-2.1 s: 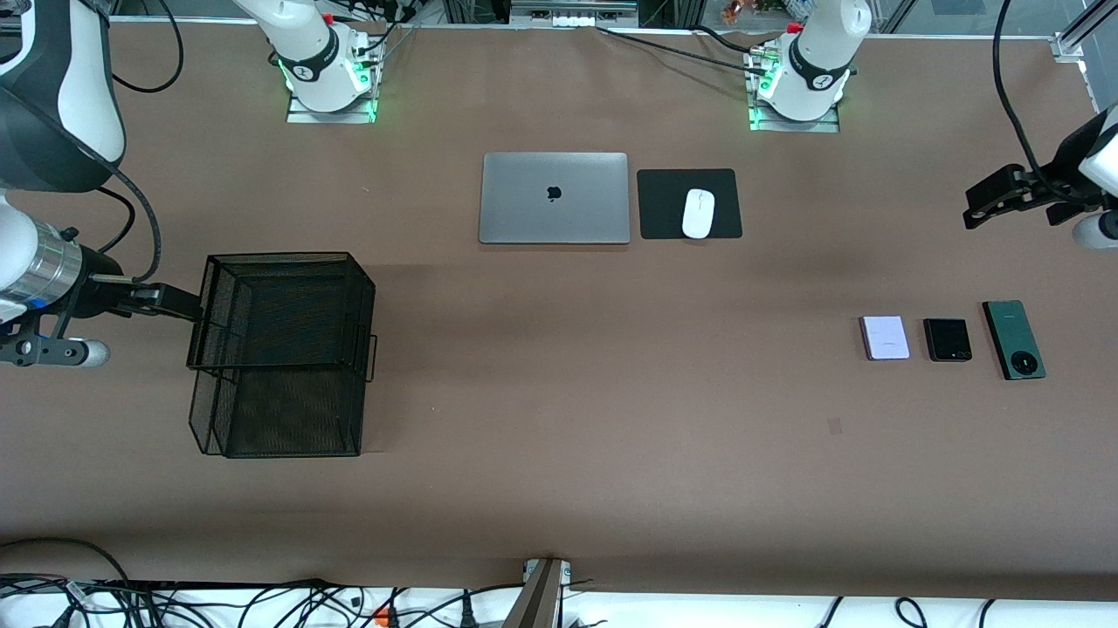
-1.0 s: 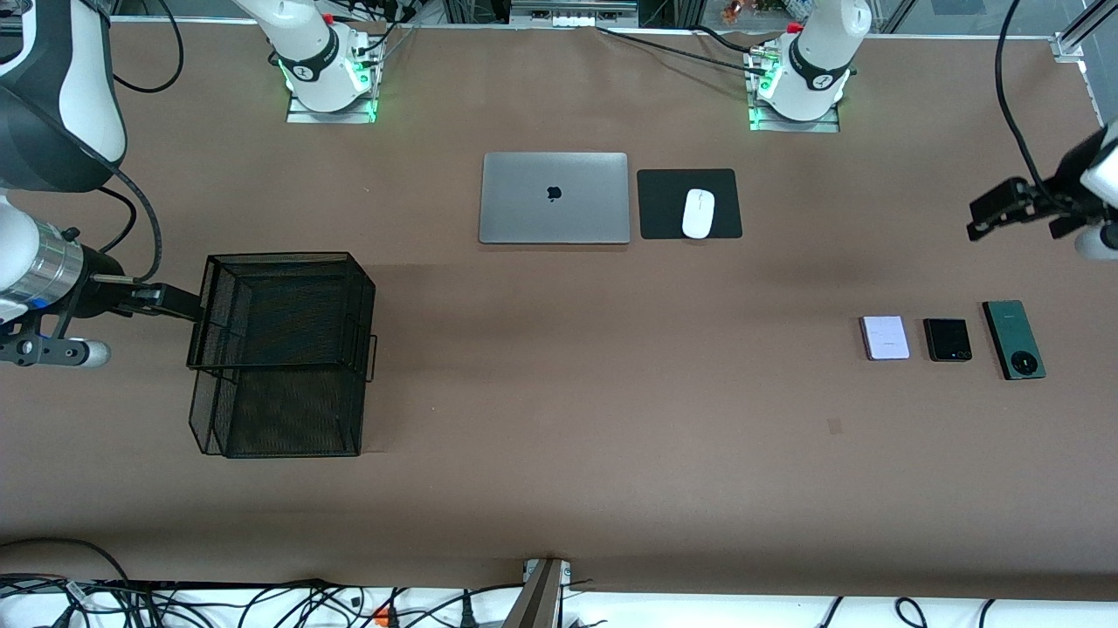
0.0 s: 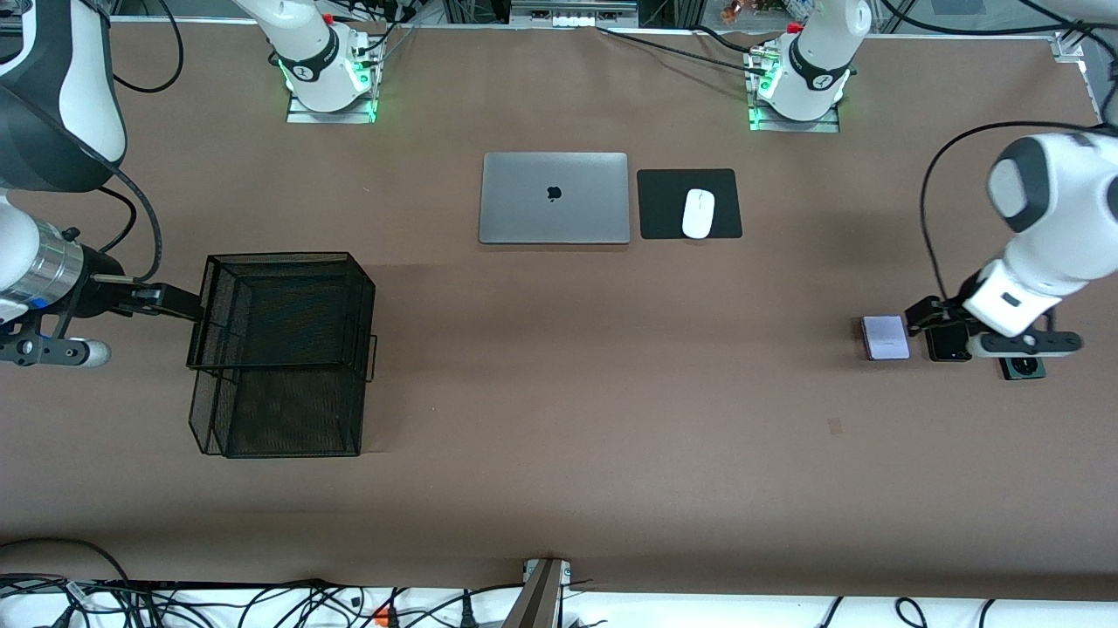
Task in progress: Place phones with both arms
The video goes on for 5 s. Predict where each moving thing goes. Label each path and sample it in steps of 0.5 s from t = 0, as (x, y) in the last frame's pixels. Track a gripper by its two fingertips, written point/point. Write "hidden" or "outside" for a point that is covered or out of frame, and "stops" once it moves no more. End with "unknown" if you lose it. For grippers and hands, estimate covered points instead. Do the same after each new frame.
lavender folded phone: (884, 338) (884, 338) (884, 338) (884, 338) (884, 338) (873, 353) (785, 375) (629, 345) hidden (540, 330) (540, 330)
robot's left gripper: (912, 331)/(967, 330) (893, 331)/(942, 330) (875, 343)/(920, 341) (864, 349)/(908, 345) (865, 351)/(902, 347) (864, 367)/(904, 364) (764, 388)/(806, 386) (601, 351)/(641, 346) (530, 343)/(568, 336) (520, 342)/(558, 334) (533, 352)/(580, 341)

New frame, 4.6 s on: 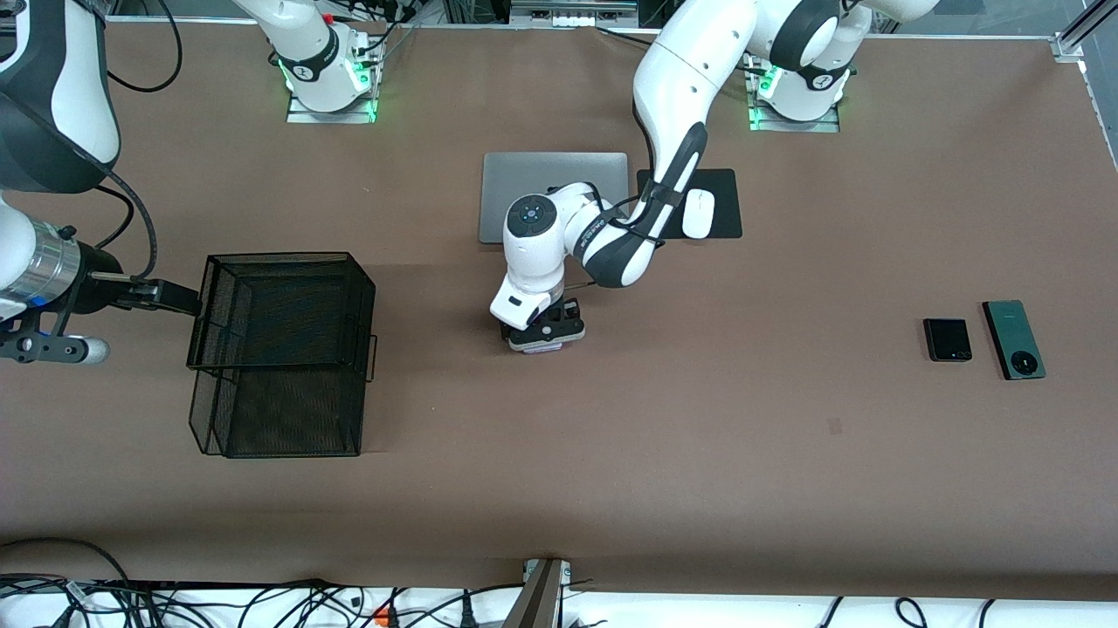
black folded phone: (947, 340) (947, 340) (947, 340) (947, 340) (947, 340) (947, 340) (947, 340) (947, 340) (947, 340) (946, 342) (902, 352)
robot's left gripper: (519, 342)/(559, 334) (540, 354)/(587, 343) (661, 361)/(713, 351) (824, 357)/(881, 356) (926, 353)/(982, 356) (948, 346)/(997, 350) (940, 342)/(987, 344) (933, 339)/(979, 341) (928, 336)/(971, 335) (925, 339)/(961, 338) (919, 346)/(955, 346)
robot's right gripper: (135, 304)/(196, 310) (133, 302)/(195, 309) (256, 296)/(315, 296) (444, 332)/(497, 327) (507, 331)/(554, 321) (512, 338)/(557, 327) (520, 337)/(563, 325) (522, 342)/(565, 329) (520, 344)/(563, 330) (510, 358)/(548, 347) (319, 373)/(371, 376)

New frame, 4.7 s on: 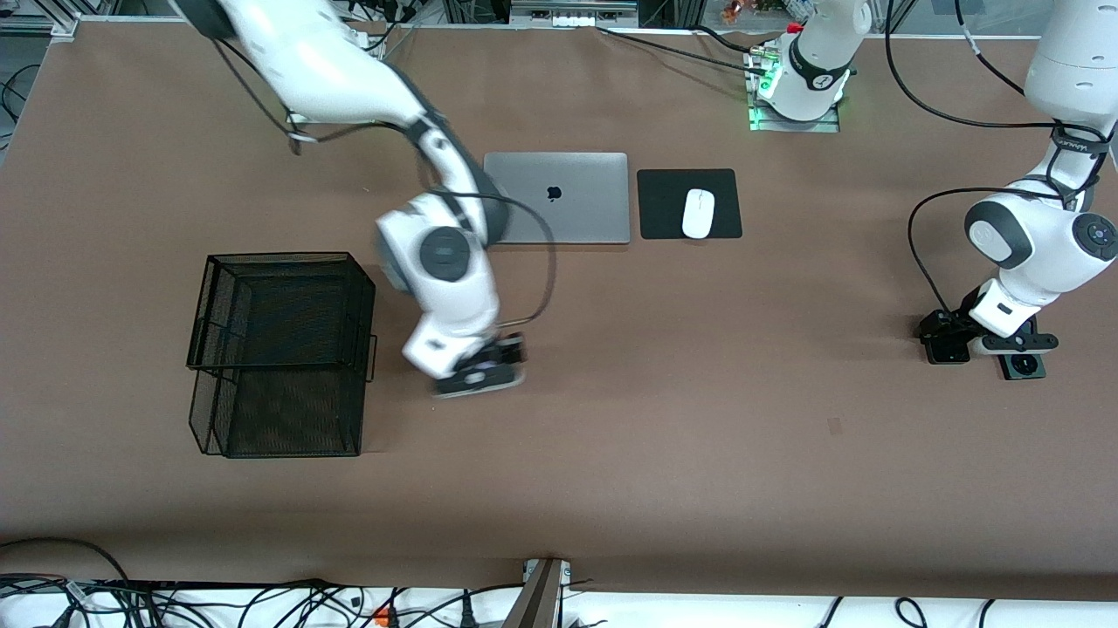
black folded phone: (945, 344) (871, 357) (796, 371) (702, 366) (604, 338) (554, 335) (540, 339) stops
robot's left gripper: (925, 340)/(961, 339) (911, 360)/(947, 361) (840, 390)/(876, 385) (674, 362)/(711, 356) (571, 327)/(609, 323) (530, 331)/(567, 329) (518, 336)/(555, 333) (516, 346)/(562, 341) (605, 366)/(656, 359) (765, 367)/(820, 364) (930, 362)/(988, 366)
robot's right gripper: (461, 377)/(505, 371) (244, 352)/(298, 357) (204, 318)/(251, 321) (224, 317)/(267, 318) (227, 318)/(270, 316) (221, 321)/(270, 319) (203, 333)/(255, 330) (220, 323)/(274, 324) (337, 324)/(393, 322) (455, 335)/(506, 336) (502, 337)/(549, 337)

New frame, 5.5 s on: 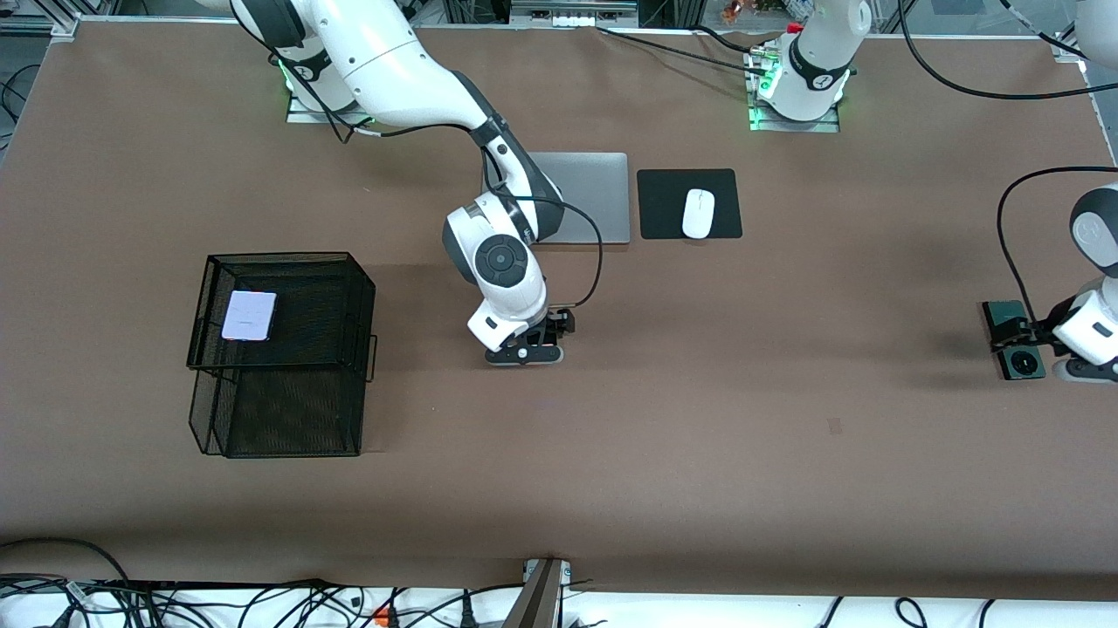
black folded phone: (538, 340) (538, 340) (526, 345) (496, 359) (445, 375) (350, 397) (255, 420) (271, 411) stops
dark green smartphone: (1015, 340) (1015, 340) (1015, 340) (1015, 340) (1015, 340) (1015, 340) (1015, 340) (1015, 340) (1016, 341) (1010, 353) (973, 378)
robot's left gripper: (995, 347)/(1053, 350) (1015, 335)/(1066, 334) (1006, 339)/(1051, 335) (1004, 337)/(1048, 331) (1000, 337)/(1043, 331) (997, 337)/(1040, 330) (994, 337)/(1036, 330) (991, 338)/(1033, 331) (996, 341)/(1030, 335) (984, 350)/(1018, 346) (967, 376)/(999, 370)
robot's right gripper: (514, 335)/(559, 333) (516, 332)/(561, 329) (516, 337)/(554, 331) (512, 343)/(550, 339) (399, 360)/(446, 361) (245, 391)/(296, 391) (238, 415)/(281, 414) (258, 402)/(299, 402) (258, 398)/(300, 399) (243, 406)/(294, 406) (176, 358)/(231, 361)

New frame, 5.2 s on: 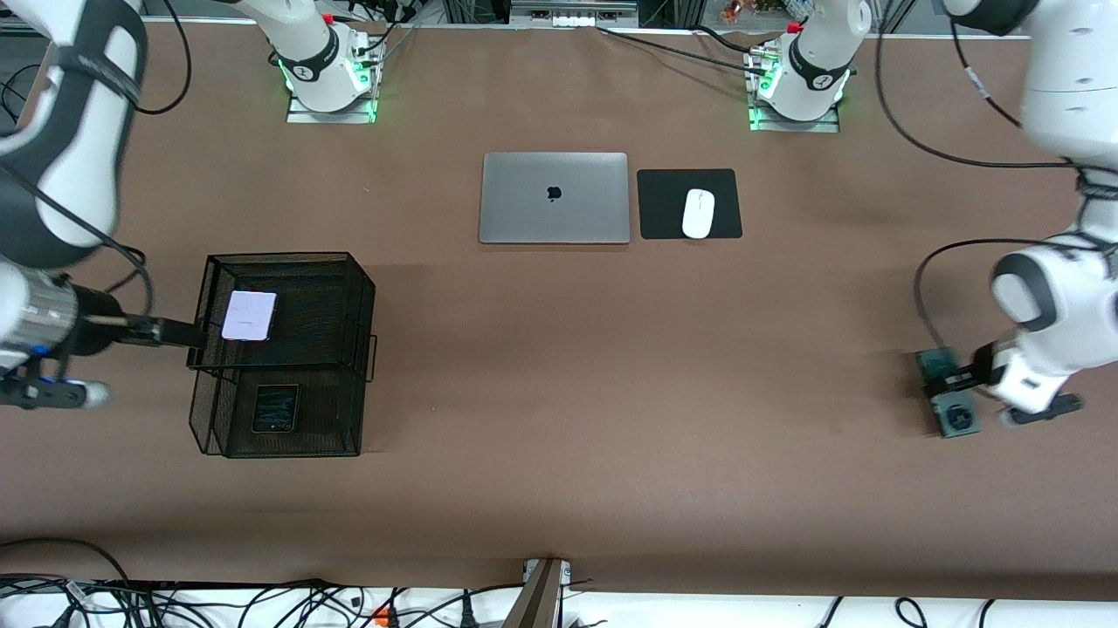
dark green smartphone: (947, 392) (803, 394) (657, 363) (558, 338) (523, 331) stops
robot's left gripper: (921, 393)/(955, 384) (783, 400)/(816, 385) (613, 350)/(650, 342) (527, 341)/(564, 338) (500, 323)/(539, 324) (524, 349)/(573, 346) (659, 371)/(714, 363) (831, 350)/(893, 346) (943, 313)/(1010, 314) (996, 270)/(1067, 277) (959, 269)/(1029, 276)
robot's right gripper: (143, 336)/(201, 340) (160, 332)/(220, 334) (169, 332)/(229, 333) (168, 332)/(228, 334) (166, 332)/(226, 334) (166, 332)/(226, 334) (174, 331)/(234, 334) (320, 321)/(379, 331) (466, 333)/(515, 344) (490, 331)/(536, 339) (492, 332)/(538, 334)

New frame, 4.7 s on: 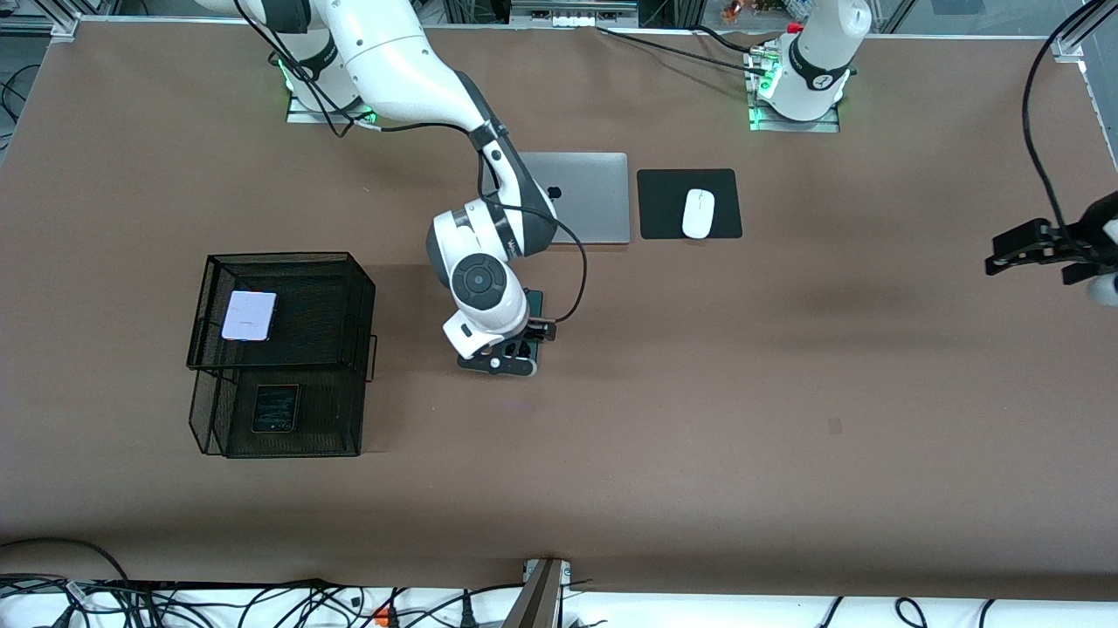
dark green smartphone: (521, 328) (521, 328) (521, 328) (520, 328) (518, 330) (508, 338) (453, 353) (349, 343) (303, 317) (310, 304) (311, 303)
robot's left gripper: (990, 267)/(1060, 276) (940, 267)/(1010, 273) (912, 250)/(982, 254) (928, 234)/(1000, 238) (920, 240)/(991, 244) stops
robot's right gripper: (494, 331)/(539, 337) (496, 329)/(540, 330) (496, 326)/(540, 325) (497, 326)/(540, 325) (501, 327)/(537, 326) (493, 338)/(529, 339) (444, 355)/(485, 360) (298, 333)/(346, 334) (261, 311)/(304, 310) (300, 302)/(340, 299) (298, 301)/(337, 298)

